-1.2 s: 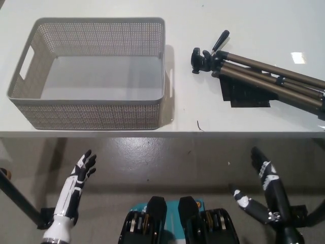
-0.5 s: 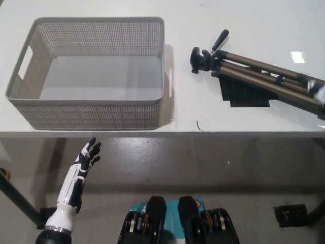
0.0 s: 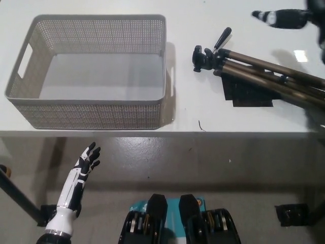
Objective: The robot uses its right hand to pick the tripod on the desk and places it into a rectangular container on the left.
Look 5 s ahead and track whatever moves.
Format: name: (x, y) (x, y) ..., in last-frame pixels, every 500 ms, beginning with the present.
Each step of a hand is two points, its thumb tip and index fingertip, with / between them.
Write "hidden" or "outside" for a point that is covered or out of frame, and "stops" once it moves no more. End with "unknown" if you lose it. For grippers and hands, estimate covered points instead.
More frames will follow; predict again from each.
folded bronze and black tripod: (272, 83) (272, 83) (272, 84) (270, 86) (271, 86) (275, 77) (271, 51) (265, 11) (207, 8) (148, 20) (143, 51)
left robot hand: (87, 161)/(94, 142) (87, 164)/(94, 146) (86, 169)/(94, 150) (87, 173)/(95, 154) (87, 173)/(96, 155) (88, 173)/(96, 155) (88, 176)/(95, 158) (87, 182)/(95, 163) (92, 182)/(100, 165) (98, 181)/(106, 164) (105, 181)/(113, 163)
right robot hand: (252, 14)/(286, 0) (234, 62)/(241, 17) (245, 91)/(242, 52) (256, 104)/(254, 68) (252, 97)/(256, 66) (249, 81)/(256, 52) (244, 48)/(255, 18) (245, 8)/(255, 0) (170, 4)/(181, 0) (98, 16)/(106, 3) (113, 55)/(105, 15)

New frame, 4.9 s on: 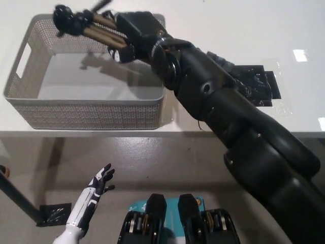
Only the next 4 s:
folded bronze and black tripod: (144, 47) (139, 68) (120, 69) stops
left robot hand: (102, 181)/(110, 164) (115, 177)/(123, 160) (119, 179)/(126, 162) (118, 181)/(126, 164) (117, 181)/(125, 163) (114, 164)/(122, 146) (113, 153)/(121, 135) (114, 156)/(121, 138) (112, 161)/(120, 143)
right robot hand: (110, 52)/(102, 15) (126, 67)/(118, 15) (141, 0)/(142, 0) outside (255, 48)/(290, 0) (240, 148)/(279, 92) (221, 188)/(253, 137) (214, 197)/(241, 148) (204, 204)/(227, 153)

